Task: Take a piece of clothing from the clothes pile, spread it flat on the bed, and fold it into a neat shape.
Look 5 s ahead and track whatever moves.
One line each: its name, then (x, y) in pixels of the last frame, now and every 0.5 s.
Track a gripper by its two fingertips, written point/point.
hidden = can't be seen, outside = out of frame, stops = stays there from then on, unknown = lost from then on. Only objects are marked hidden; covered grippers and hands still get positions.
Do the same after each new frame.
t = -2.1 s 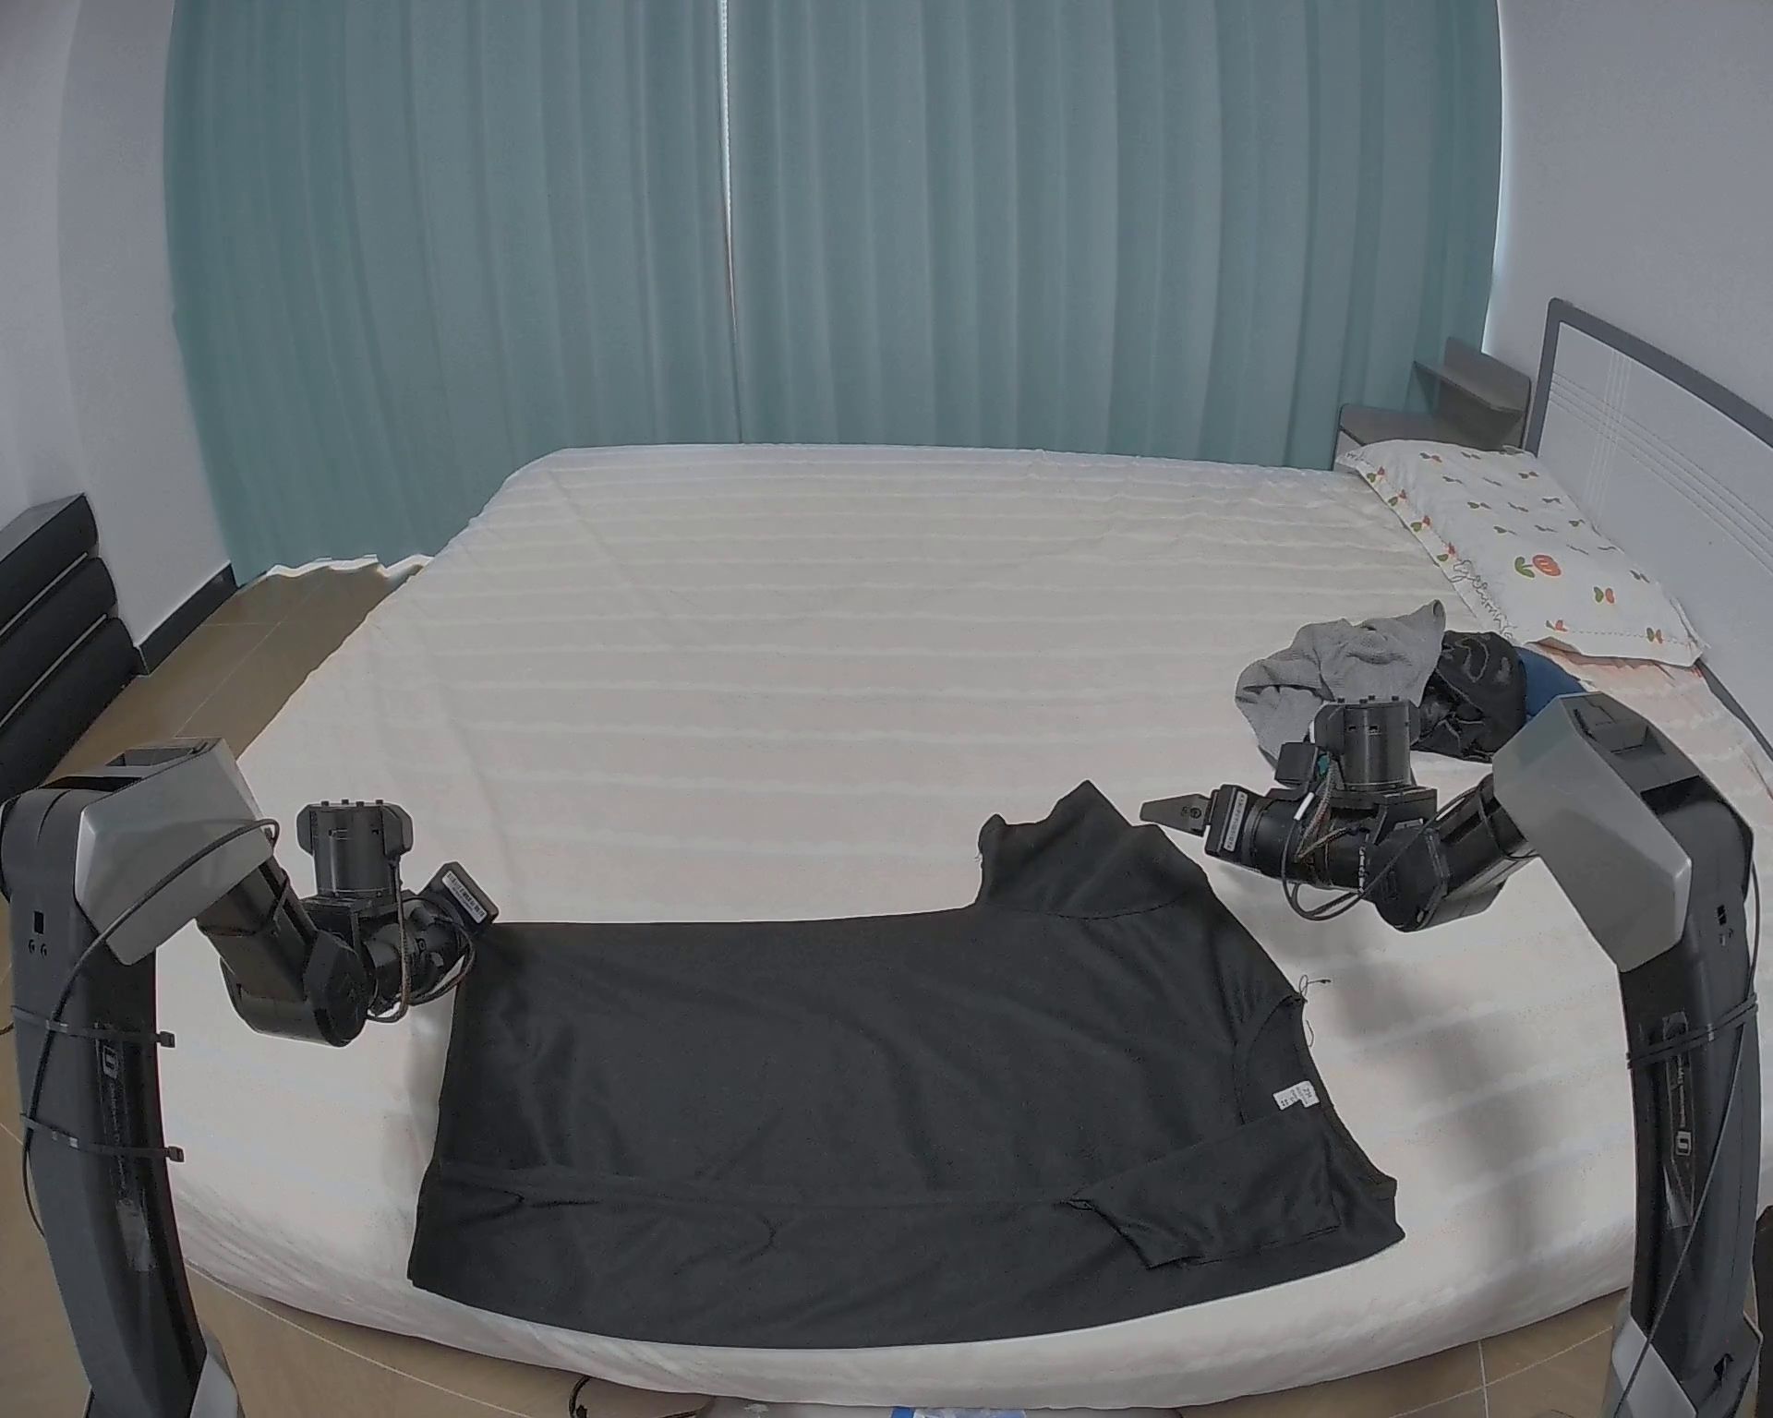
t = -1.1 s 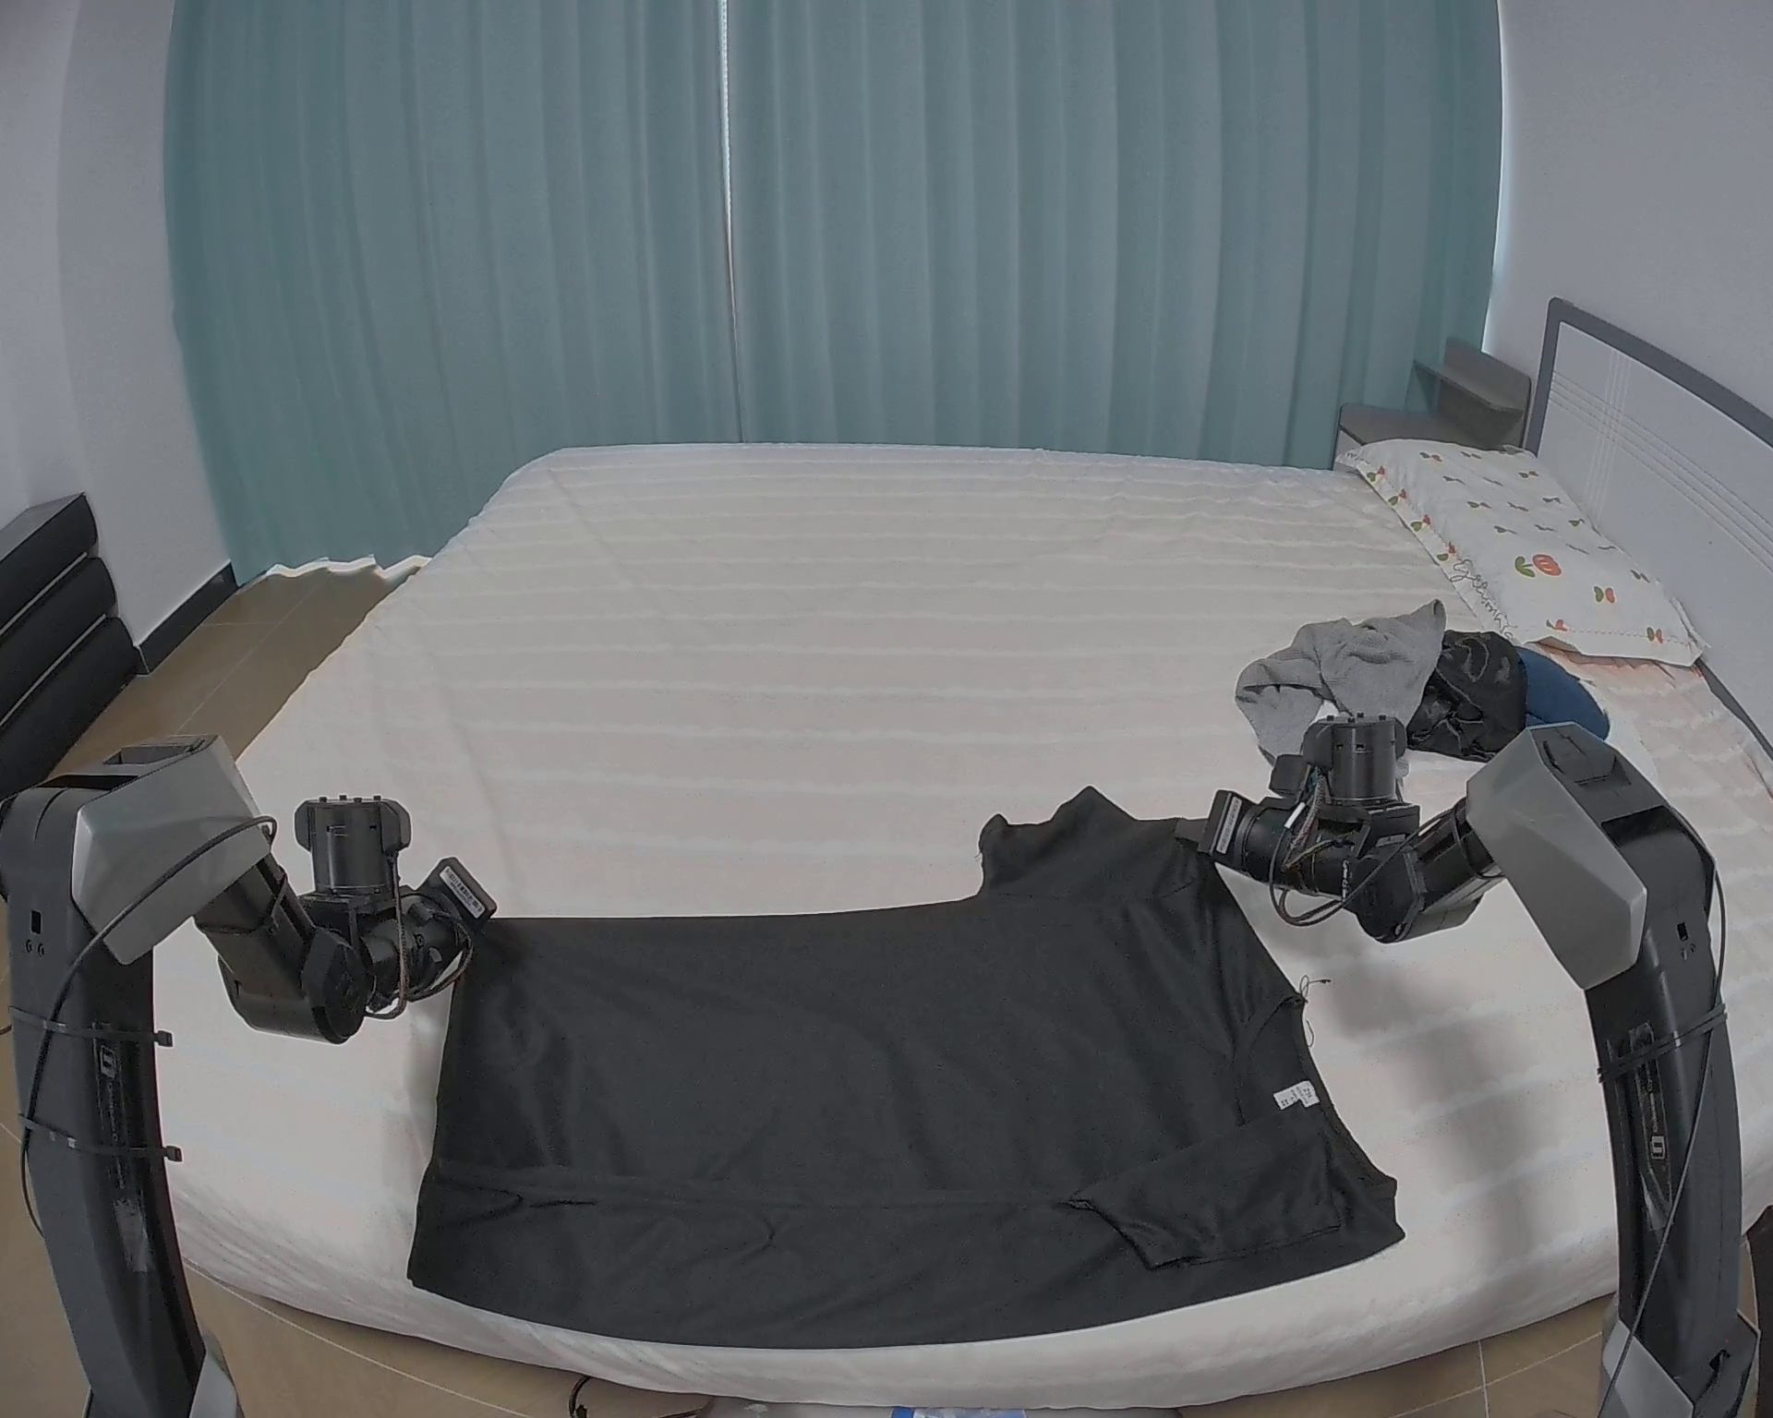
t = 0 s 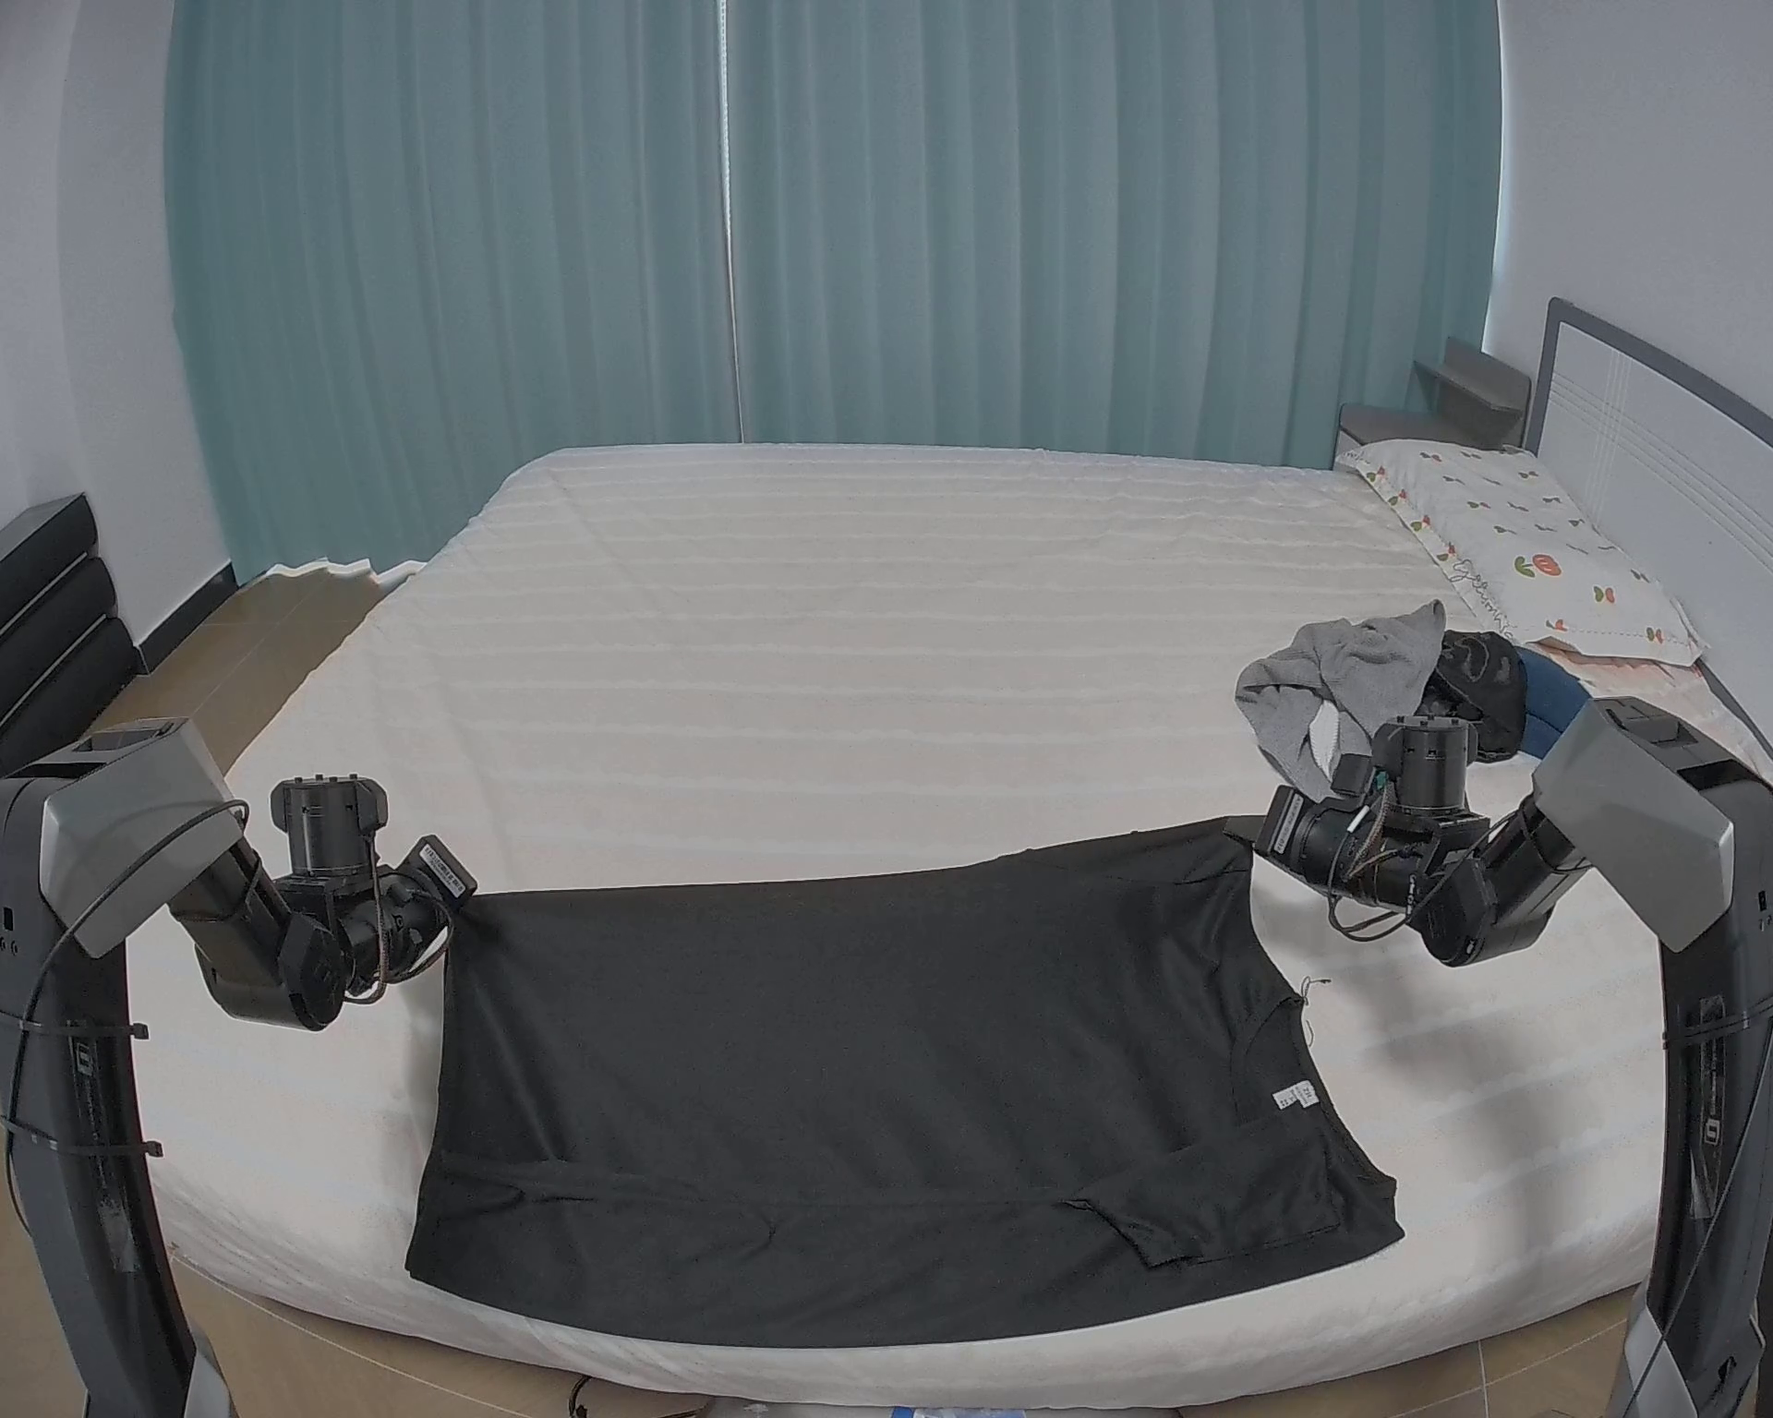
black T-shirt: (903, 1091) (903, 1088) (905, 1114) (907, 1140) (909, 1158) (910, 1166) stops
robot's left gripper: (454, 895)/(459, 889) (454, 893)/(459, 887) (443, 898)/(448, 893) (430, 943)/(436, 939) (428, 1048)/(435, 1046) (439, 1119)/(472, 1114) (402, 1071)/(489, 1026) (432, 1042)/(507, 982) (441, 1067)/(497, 1022) (431, 1029)/(435, 1026) (417, 1012)/(421, 1008)
robot's right gripper: (1242, 813)/(1246, 815) (1255, 810)/(1259, 813) (1261, 841)/(1264, 843) (1287, 909)/(1291, 911) (1321, 1025)/(1325, 1026) (1299, 1067)/(1336, 1077) (1280, 993)/(1343, 1038) (1265, 955)/(1323, 1013) stops

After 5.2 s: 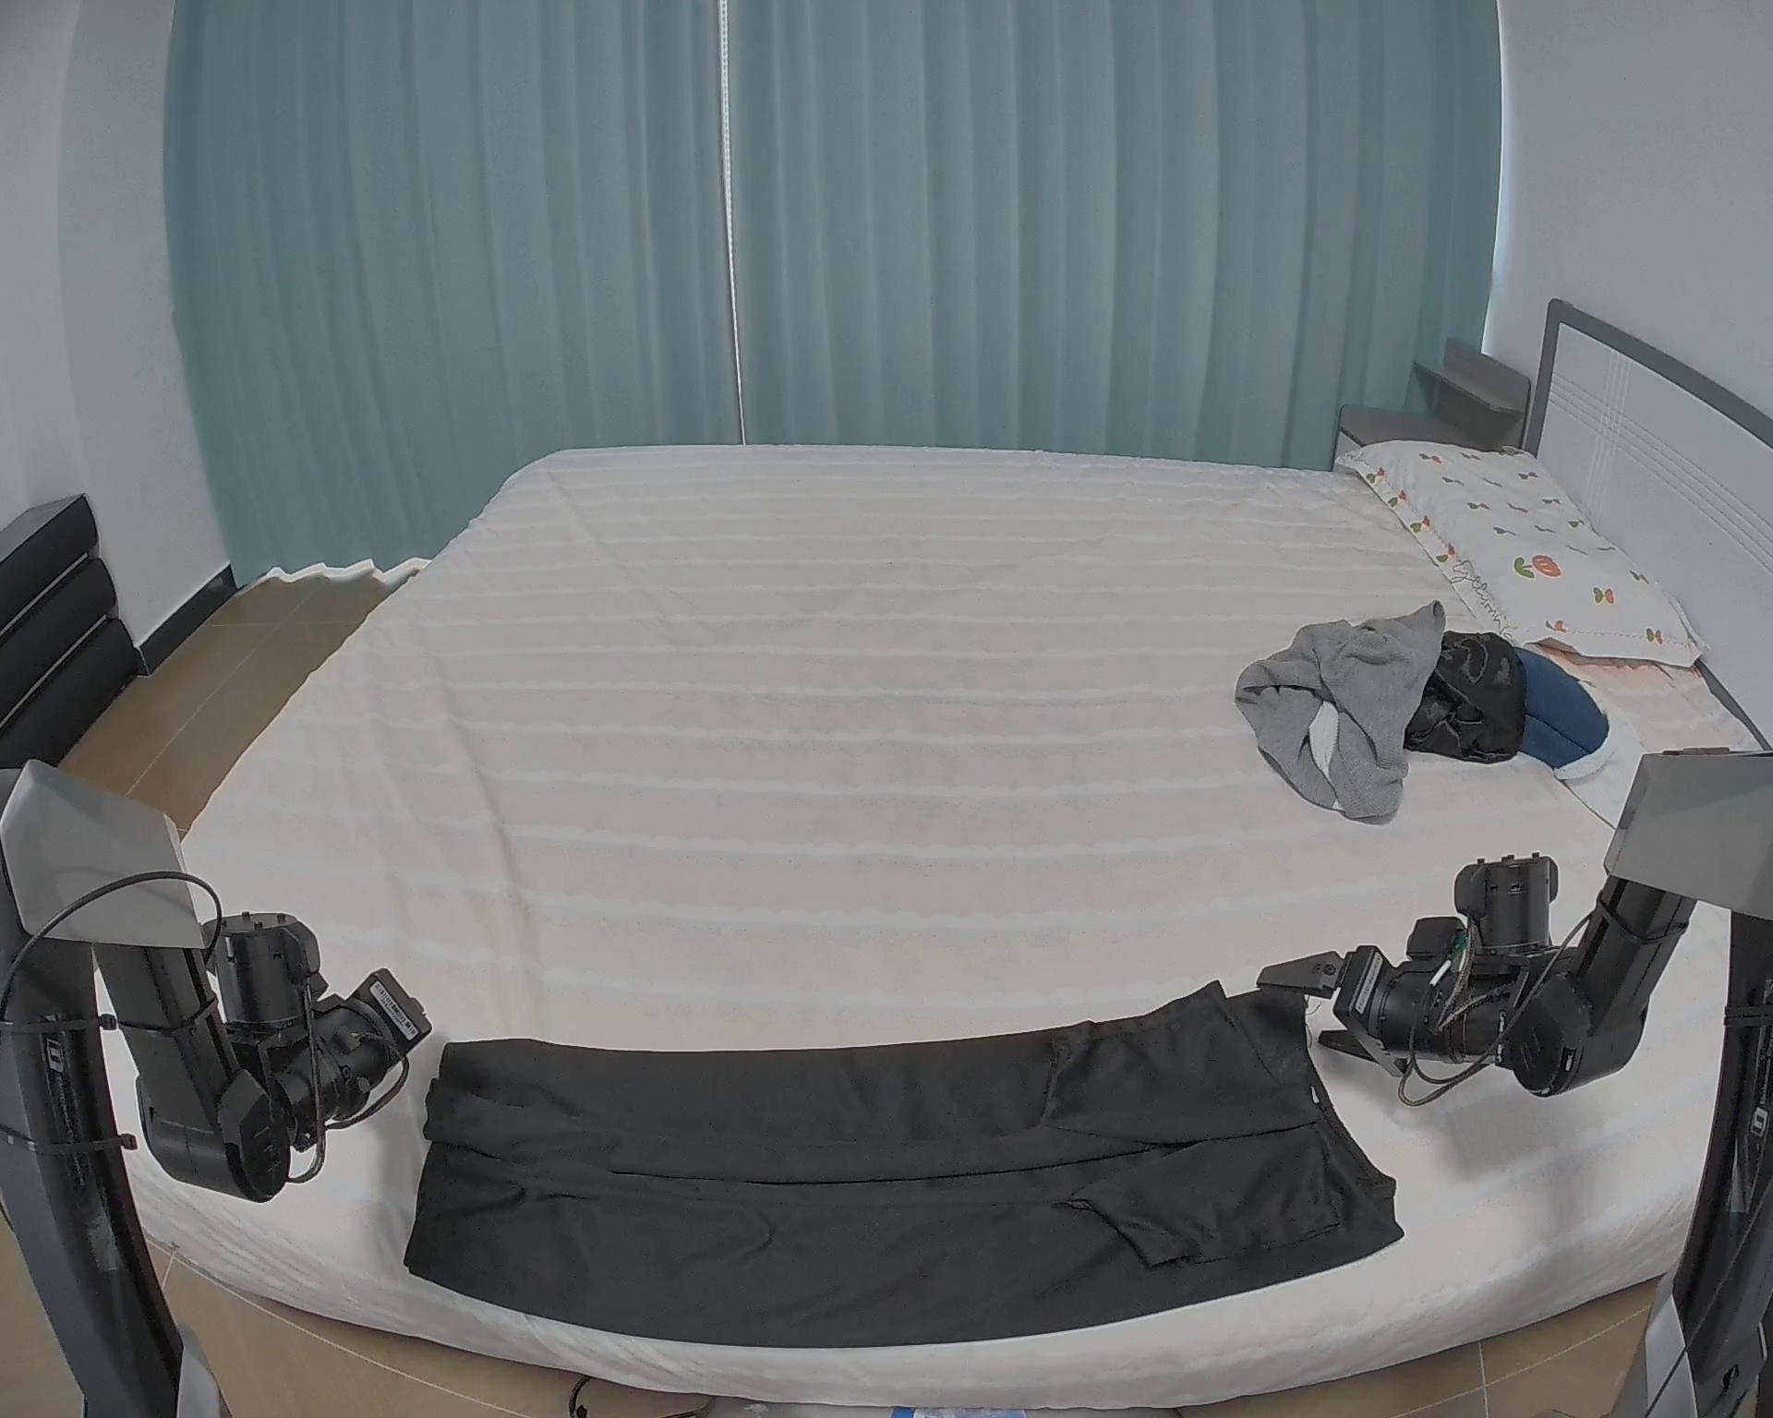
robot's left gripper: (414, 1012)/(418, 1008) (417, 1016)/(421, 1012) (417, 1011)/(421, 1007) (420, 1021)/(440, 998) (447, 1052)/(511, 987) (437, 1074)/(509, 1020) (460, 1054)/(467, 1048) (427, 1020)/(430, 1017) (414, 1028)/(443, 1002) (392, 1046)/(461, 985) (404, 1063)/(489, 1029)
robot's right gripper: (1265, 965)/(1325, 1023) (1285, 989)/(1295, 998) (1296, 971)/(1299, 975) (1269, 931)/(1326, 998) (1273, 919)/(1328, 990) (1274, 919)/(1329, 991) (1274, 920)/(1329, 992) (1275, 919)/(1329, 992) (1281, 907)/(1334, 980) (1304, 885)/(1356, 962) (1297, 893)/(1350, 968)

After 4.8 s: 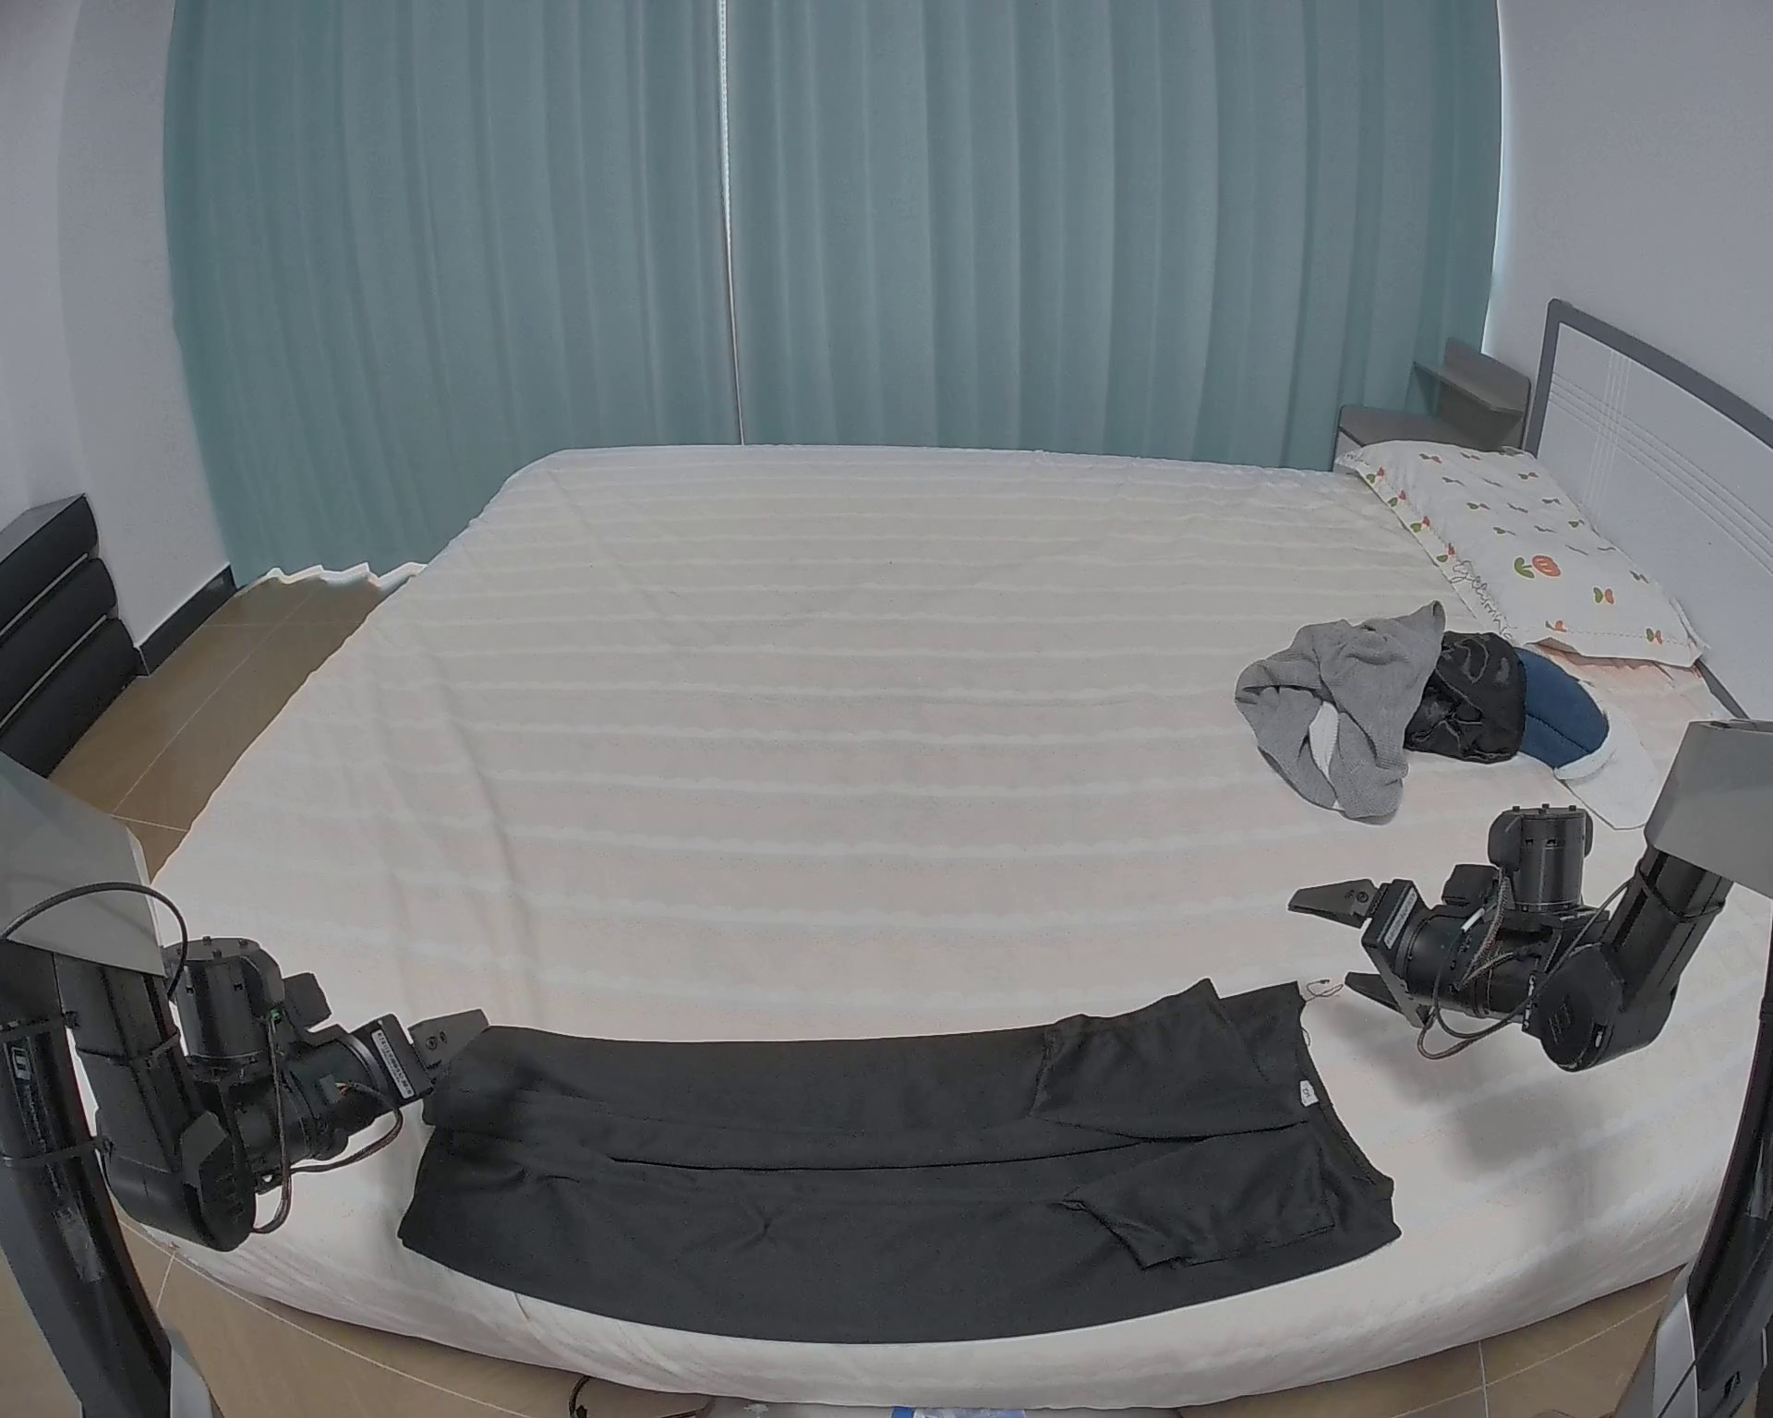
robot's left gripper: (398, 1057)/(482, 1020) (430, 1080)/(481, 1060) (436, 1065)/(441, 1063) (407, 1036)/(412, 1034) (397, 1026)/(402, 1023) (400, 1029)/(404, 1027) (402, 1030)/(406, 1028) (396, 1002)/(400, 999) (390, 960)/(393, 956) (392, 992)/(396, 988) (412, 1108)/(418, 1107)
robot's right gripper: (1298, 891)/(1351, 967) (1296, 894)/(1349, 970) (1289, 908)/(1345, 984) (1267, 979)/(1337, 1056) (1236, 1006)/(1315, 1077) (1227, 1025)/(1309, 1089) (1260, 1055)/(1266, 1059) (1274, 987)/(1277, 992) (1294, 895)/(1296, 900) (1299, 962)/(1302, 966) (1295, 1049)/(1300, 1052)

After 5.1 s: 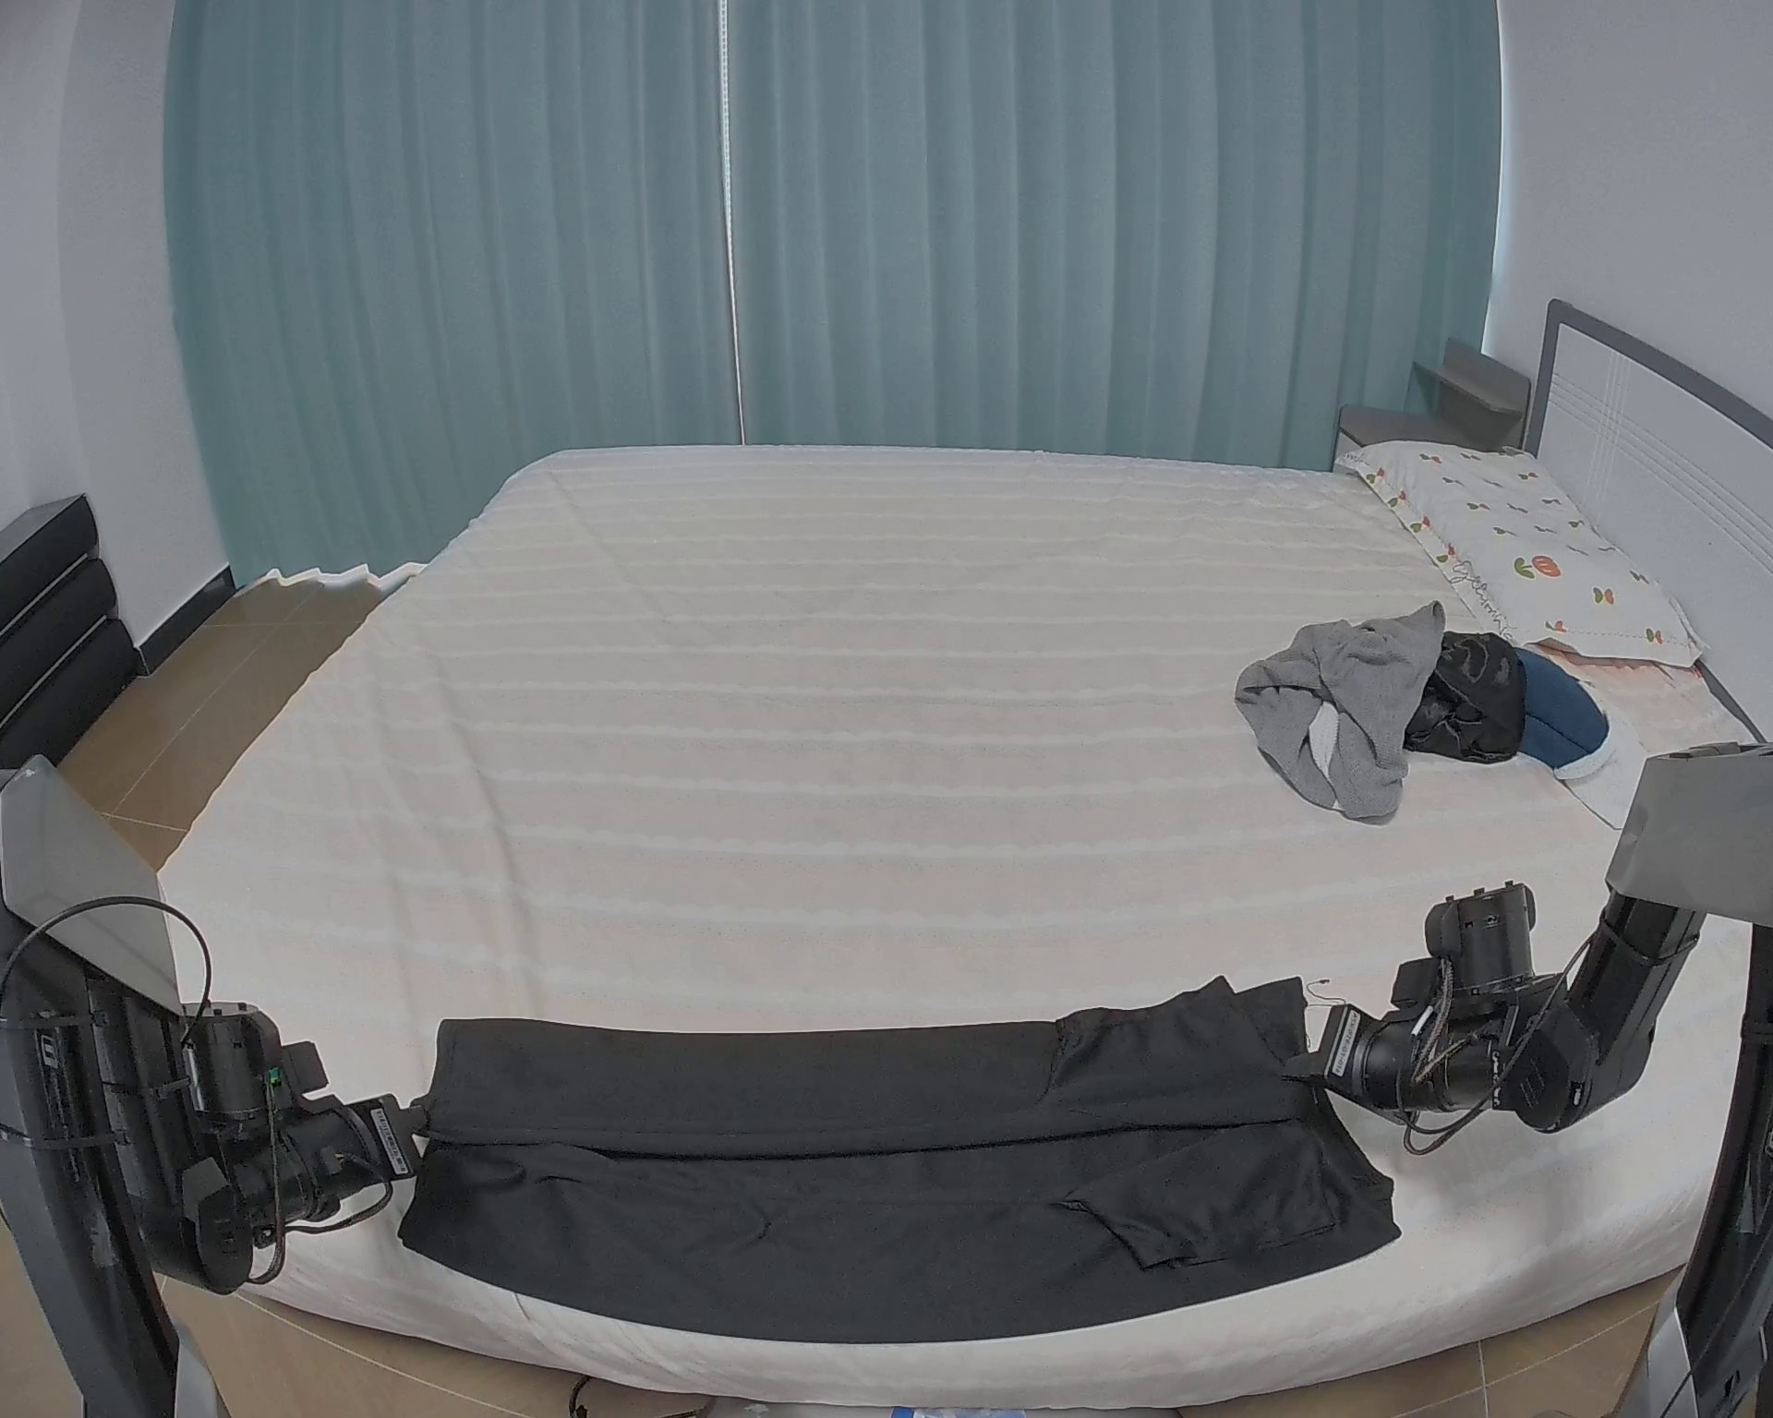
robot's left gripper: (415, 1119)/(420, 1118) (417, 1127)/(422, 1126) (376, 1134)/(467, 1112) (376, 1071)/(446, 1012) (406, 1049)/(459, 970) (413, 1050)/(466, 970) (423, 1042)/(477, 966) (440, 1038)/(480, 991) (439, 1007)/(443, 1003) (406, 1024)/(460, 955) (426, 1048)/(497, 1001)
robot's right gripper: (1294, 1058)/(1299, 1061) (1297, 1063)/(1302, 1065) (1277, 1035)/(1344, 1066) (1238, 977)/(1319, 1020) (1198, 1018)/(1277, 1054) (1250, 1066)/(1254, 1068) (1257, 1063)/(1285, 1075) (1275, 993)/(1348, 1036) (1298, 951)/(1362, 1008) (1294, 955)/(1355, 1014) (1284, 969)/(1345, 1029)

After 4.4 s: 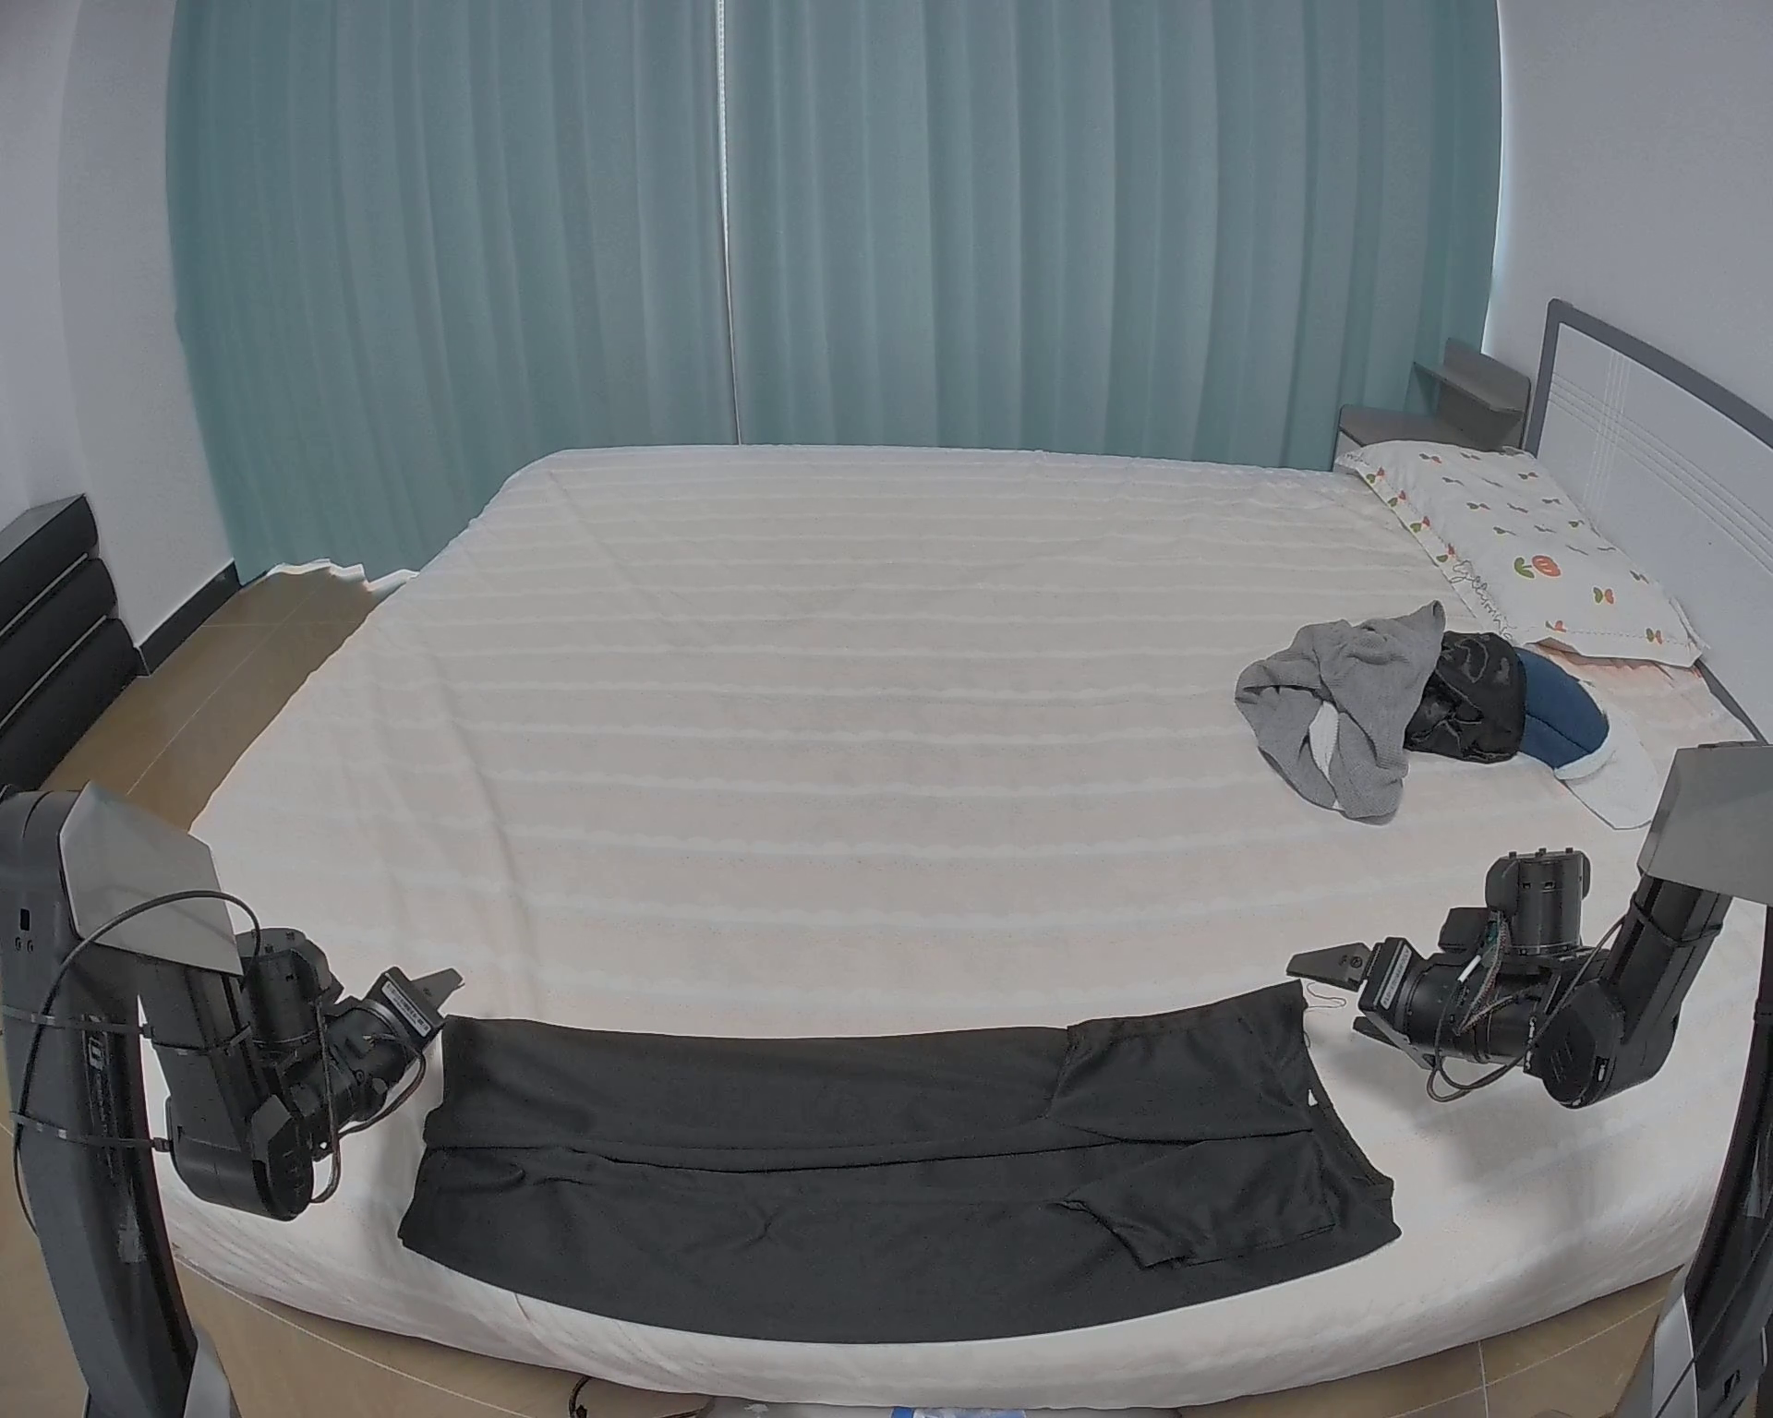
black T-shirt: (903, 1169) (903, 1169) (903, 1169) (903, 1169) (903, 1169) (902, 1155) (901, 1133) (900, 1124) (900, 1122) (900, 1105) (900, 1084)
robot's left gripper: (415, 1021)/(456, 969) (419, 1029)/(486, 978) (430, 1096)/(518, 1075) (438, 1115)/(531, 1100) (482, 1117)/(491, 1115) (480, 1107)/(487, 1106) (479, 1080)/(486, 1079) (485, 1066)/(491, 1064) (488, 1060)/(495, 1057) (488, 1051)/(494, 1049) (490, 1025)/(496, 1022)

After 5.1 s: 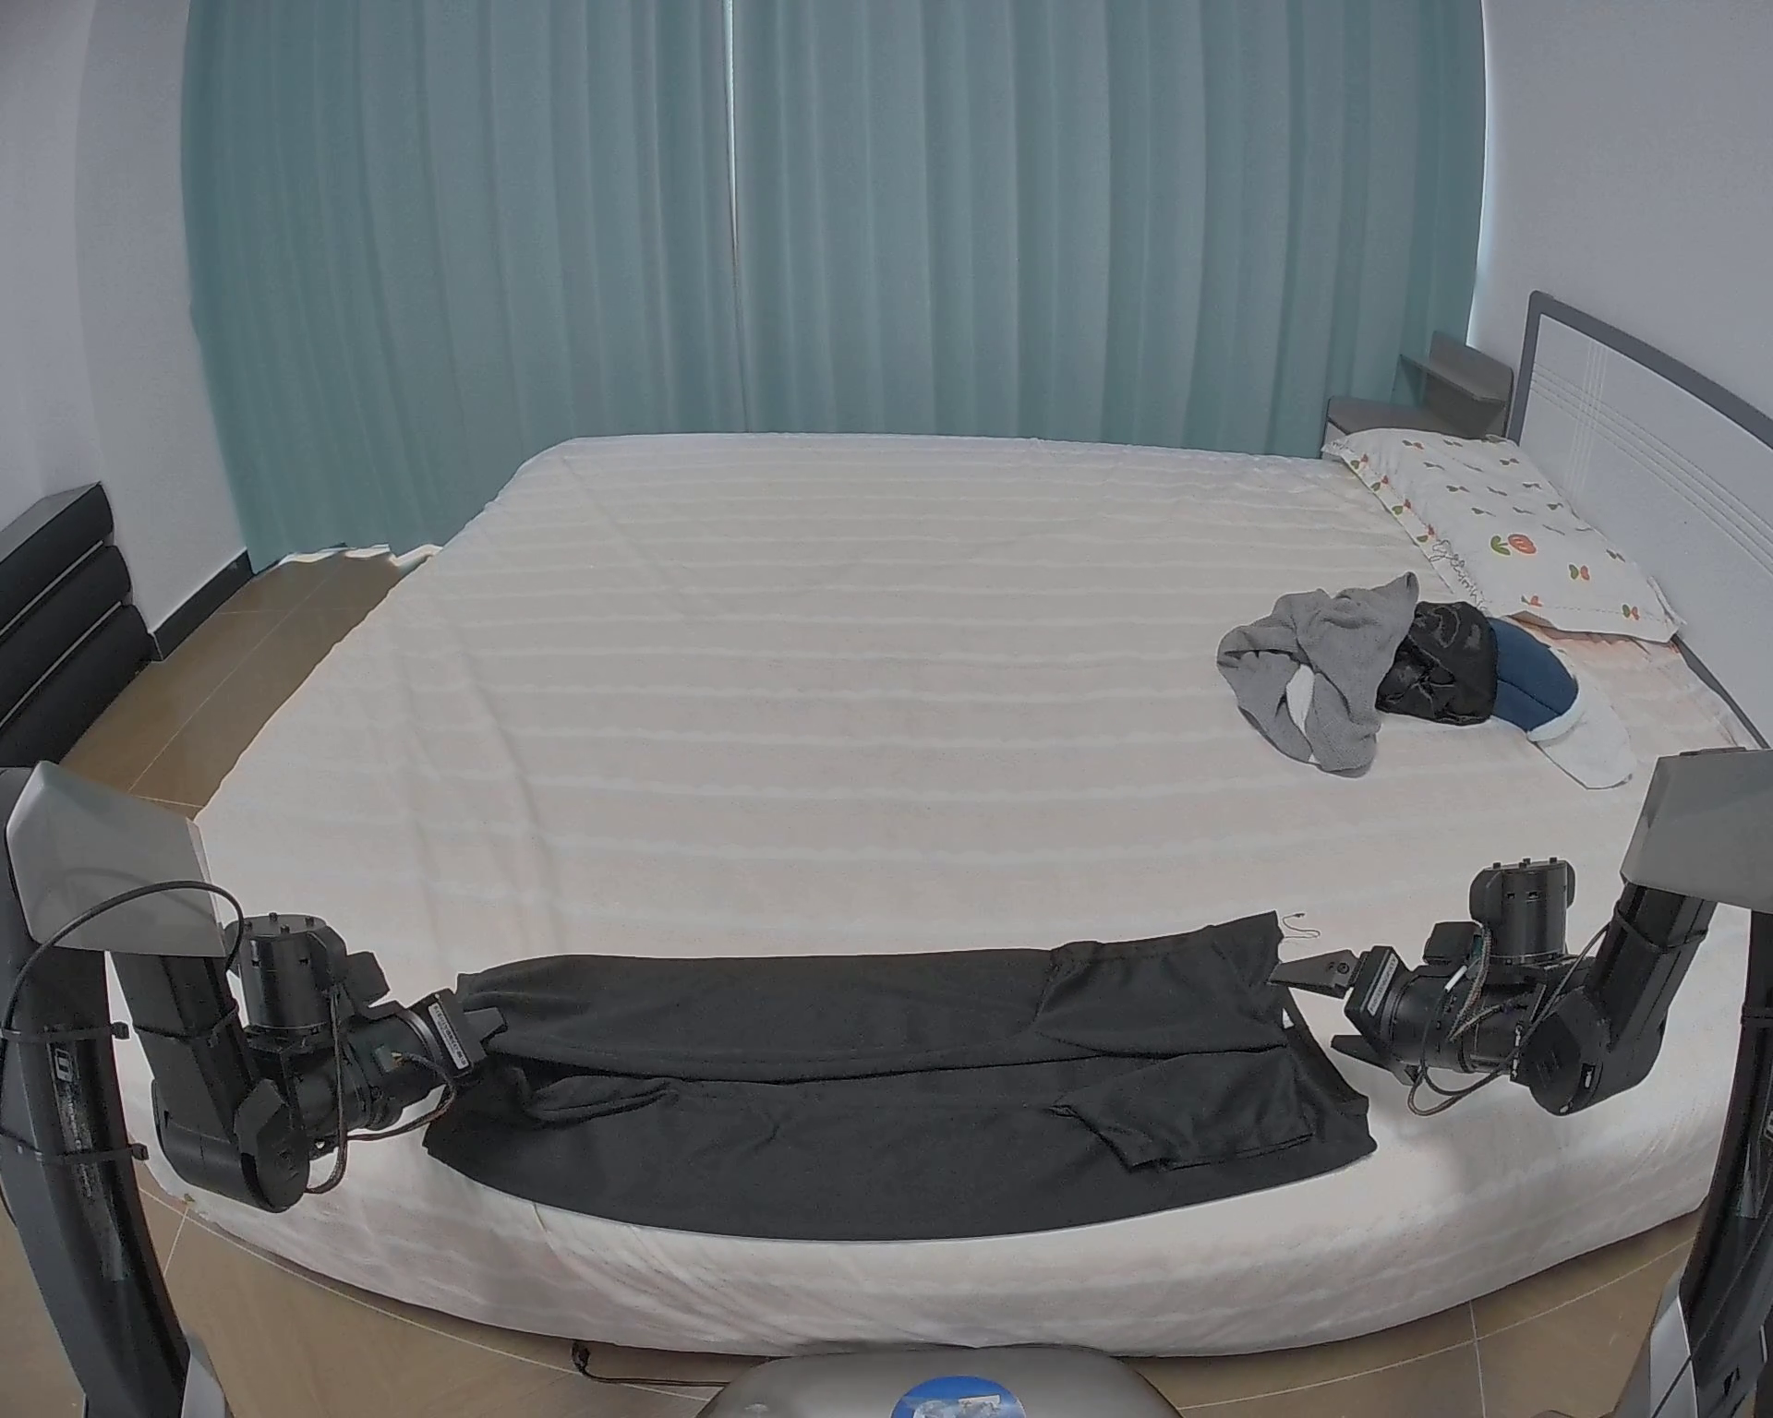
black T-shirt: (900, 1080) (903, 1077) (895, 1077) (837, 1081) (772, 1078) (734, 1084) (726, 1095) (729, 1081) (737, 1056) (743, 1051) (787, 1050)
robot's left gripper: (493, 1019)/(499, 1016) (506, 1010)/(512, 1007) (546, 1000)/(553, 997) (635, 981)/(644, 979) (762, 947)/(772, 944) (868, 941)/(886, 936) (826, 968)/(959, 924) (698, 1016)/(810, 937) (617, 1028)/(697, 934) (594, 1028)/(659, 924) (587, 1025)/(639, 914)
robot's right gripper: (1279, 963)/(1337, 1028) (1280, 961)/(1338, 1027) (1281, 961)/(1338, 1027) (1280, 959)/(1338, 1025) (1281, 956)/(1338, 1022) (1277, 957)/(1335, 1023) (1269, 960)/(1327, 1025) (1220, 969)/(1283, 1033) (1092, 984)/(1169, 1035) (1029, 1011)/(1113, 1053) (997, 1014)/(1081, 1052)

